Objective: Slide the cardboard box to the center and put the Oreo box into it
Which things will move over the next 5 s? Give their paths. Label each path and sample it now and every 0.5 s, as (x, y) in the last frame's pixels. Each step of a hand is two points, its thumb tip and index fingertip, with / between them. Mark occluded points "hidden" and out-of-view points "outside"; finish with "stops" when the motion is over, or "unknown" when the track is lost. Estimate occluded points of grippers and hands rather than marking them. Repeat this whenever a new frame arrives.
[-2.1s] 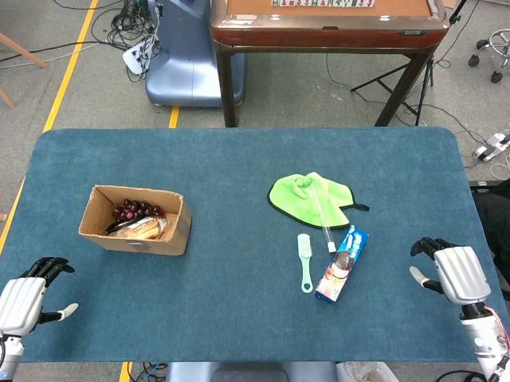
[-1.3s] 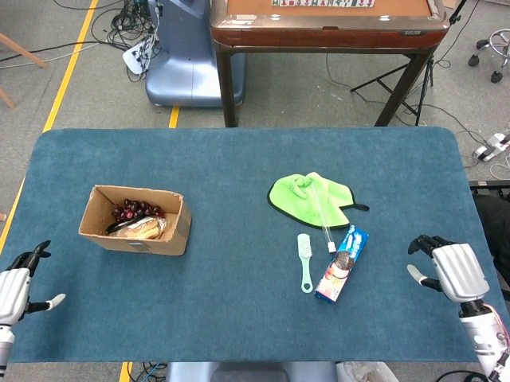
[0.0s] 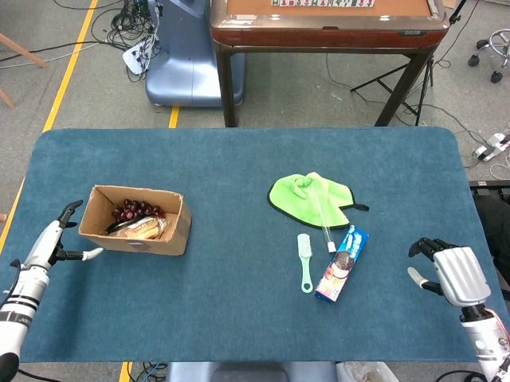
cardboard box: (135, 220) (156, 224) (178, 230) (204, 235) (226, 238) (244, 242) (254, 244) stops
left robot hand: (103, 249)/(83, 201) (129, 258)/(116, 207) (145, 272)/(137, 217) (164, 280)/(162, 223) (181, 284)/(184, 228) (194, 293)/(201, 235) (193, 292)/(200, 233) (152, 294)/(154, 236) (107, 306)/(101, 248) (84, 312)/(73, 254) (74, 312)/(59, 254)
right robot hand: (408, 268)/(410, 255) (408, 269)/(410, 256) (407, 270)/(409, 258) (407, 271)/(408, 258) (410, 271)/(411, 258) (417, 272)/(419, 260) (421, 272)/(422, 260) (412, 272)/(413, 256) (397, 267)/(392, 243) (375, 265)/(364, 237) (359, 267)/(343, 239)

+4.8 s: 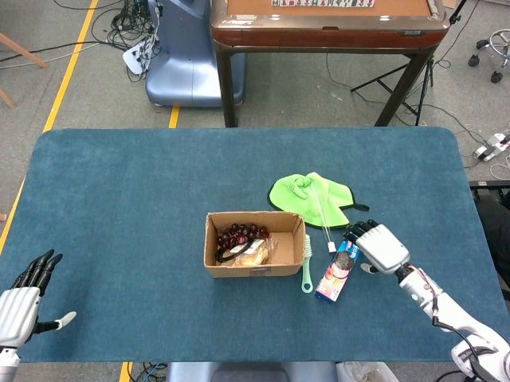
blue and pink Oreo box: (342, 264) (342, 264) (342, 267) (340, 271) (334, 263) (311, 245) (262, 232) (246, 231) (257, 242) stops
right robot hand: (361, 266)/(345, 237) (357, 268)/(339, 242) (355, 271)/(334, 245) (357, 273)/(338, 247) (354, 264)/(339, 238) (334, 251)/(322, 222) (281, 239)/(275, 212) (260, 240)/(254, 208) (264, 245)/(248, 187) (328, 215)/(318, 166) (367, 205)/(357, 170)

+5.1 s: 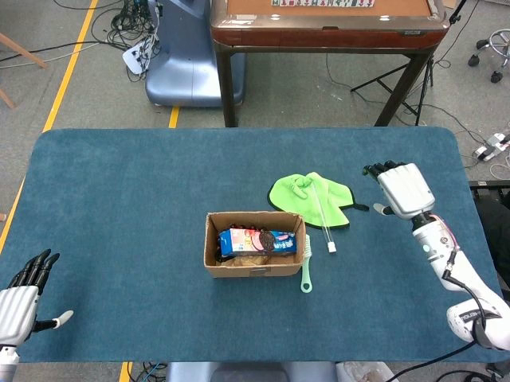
right robot hand: (374, 205)/(363, 173) (358, 215)/(343, 192) (340, 225)/(324, 207) (330, 234)/(311, 222) (329, 235)/(308, 226) (328, 233)/(309, 227) (329, 230)/(312, 226) (331, 228)/(316, 226) (329, 229)/(314, 225) (326, 230)/(307, 225) (326, 231)/(307, 225)

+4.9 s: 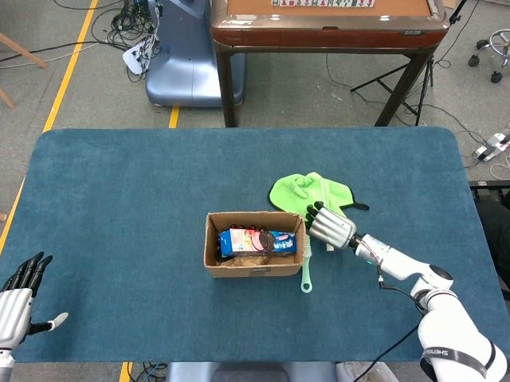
clear test tube with white cap: (326, 215) (328, 216) (347, 224) (341, 216) (326, 203) hidden hidden hidden (263, 231) stops
right robot hand: (326, 231)/(307, 224) (328, 230)/(310, 228) (331, 230)/(318, 226) (335, 221)/(322, 210) (318, 210)/(303, 197) (288, 213)/(270, 198) (262, 232)/(244, 218) (261, 238)/(244, 225) (267, 237)/(248, 214) (288, 227)/(265, 199) (362, 243)/(352, 214)

